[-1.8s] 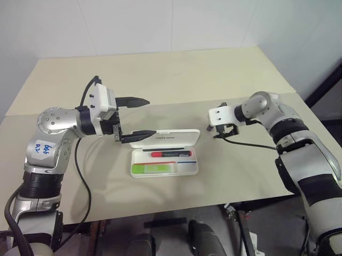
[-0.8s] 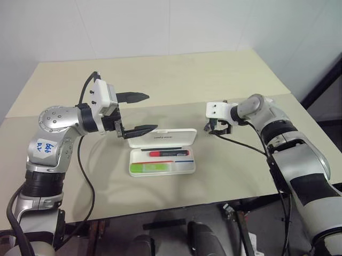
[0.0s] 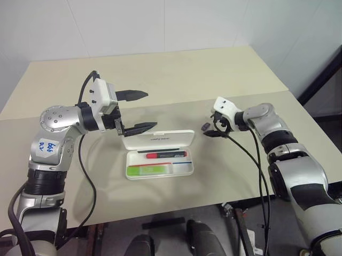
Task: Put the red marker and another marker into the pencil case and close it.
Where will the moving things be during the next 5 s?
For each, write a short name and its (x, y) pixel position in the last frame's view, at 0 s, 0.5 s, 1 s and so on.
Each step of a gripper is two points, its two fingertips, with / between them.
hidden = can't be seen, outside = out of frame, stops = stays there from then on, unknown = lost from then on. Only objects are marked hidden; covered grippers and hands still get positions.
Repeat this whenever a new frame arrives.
small gray pencil sharpener: (206, 127) (206, 127) (203, 127) (204, 127) (205, 127) (209, 123) (211, 103) (206, 90) (208, 86) (209, 109) (209, 137)
white pencil case: (160, 155) (160, 155) (157, 155) (158, 154) (160, 154) (162, 154) (165, 154) stops
left gripper: (149, 94)/(158, 123) (150, 94)/(159, 123) (151, 98)/(157, 125) (151, 99)/(157, 125) (151, 99)/(157, 125) (151, 98)/(157, 123) (153, 98)/(159, 124) (157, 99)/(161, 126) (162, 100)/(165, 128) (165, 103)/(166, 132) (167, 108)/(170, 142)
right gripper: (203, 133)/(211, 117) (203, 134)/(213, 118) (200, 134)/(210, 119) (198, 133)/(207, 122) (196, 133)/(205, 125) (201, 127)/(207, 121) (203, 108)/(208, 101) (197, 96)/(202, 85) (197, 93)/(203, 81) (197, 113)/(206, 105) (197, 139)/(206, 133)

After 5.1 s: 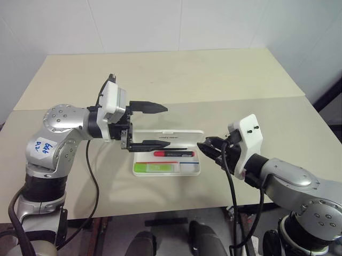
small gray pencil sharpener: (208, 143) (197, 155) (197, 165) (193, 166) (189, 167) stops
left gripper: (168, 109)/(170, 143) (168, 118)/(165, 155) (166, 124)/(168, 158) (162, 137)/(163, 170) (162, 139)/(163, 172) (163, 138)/(165, 171) (163, 138)/(165, 170) (164, 134)/(166, 167) (162, 118)/(163, 152) (146, 111)/(147, 131) (130, 104)/(131, 111)
right gripper: (197, 144)/(206, 139) (186, 156)/(195, 151) (189, 164)/(197, 160) (186, 165)/(193, 162) (183, 167)/(189, 164) (181, 166)/(190, 162) (176, 167)/(194, 159) (182, 168)/(201, 156) (195, 164)/(215, 148) (200, 152)/(218, 135) (205, 139)/(222, 122)

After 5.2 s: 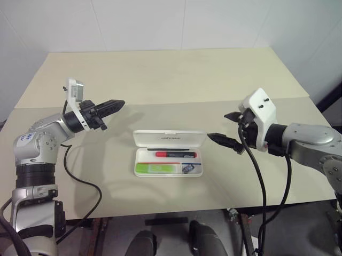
white pencil case: (169, 153) (169, 153) (169, 153) (169, 153) (169, 156) (169, 160) stops
left gripper: (123, 101)/(125, 103) (132, 112)/(133, 114) (140, 123)/(142, 124) (146, 127)/(147, 128) (148, 134)/(149, 135) (145, 147)/(146, 148) (144, 161)/(145, 163) (146, 167)/(147, 169) (149, 166)/(150, 167) (154, 158)/(155, 160) (145, 140)/(149, 151)
right gripper: (207, 134)/(224, 116) (200, 150)/(213, 127) (196, 165)/(205, 139) (200, 170)/(209, 143) (203, 170)/(212, 143) (203, 169)/(211, 143) (201, 173)/(208, 147) (199, 174)/(206, 148) (198, 172)/(206, 146) (198, 170)/(206, 144) (206, 166)/(212, 141)

